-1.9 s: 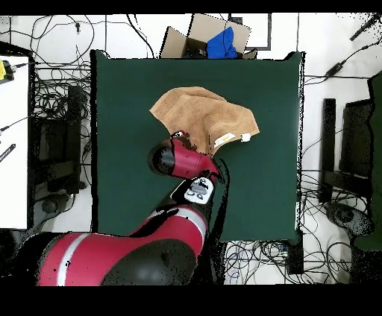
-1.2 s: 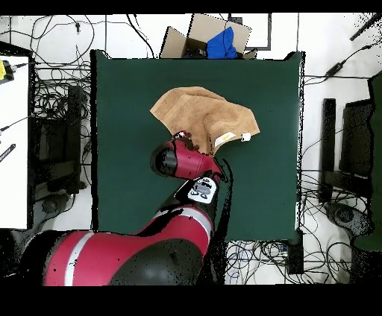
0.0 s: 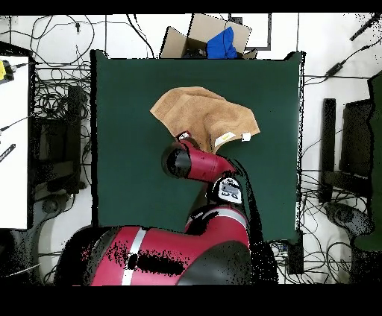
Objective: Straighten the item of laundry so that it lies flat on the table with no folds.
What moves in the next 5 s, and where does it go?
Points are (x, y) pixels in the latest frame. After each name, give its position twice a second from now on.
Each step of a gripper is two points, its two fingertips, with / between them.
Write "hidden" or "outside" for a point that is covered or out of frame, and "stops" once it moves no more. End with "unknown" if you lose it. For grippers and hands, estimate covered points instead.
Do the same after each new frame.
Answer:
gripper: (191, 134)/(197, 143) (190, 135)/(196, 143) (188, 136)/(195, 144) (180, 142)/(187, 150) (202, 146)/(207, 155) (219, 139)/(223, 149) (229, 119)/(233, 130) (232, 108)/(237, 120) (229, 97)/(234, 109) (225, 87)/(231, 100) (219, 84)/(225, 96)

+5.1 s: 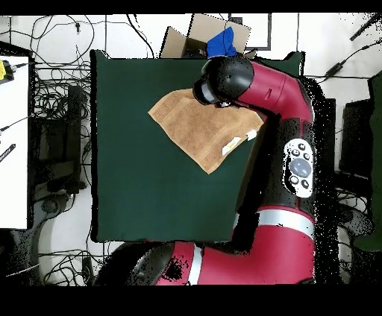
gripper: (217, 84)/(223, 96) (211, 85)/(217, 96) (208, 91)/(214, 101) (207, 95)/(212, 105) stops

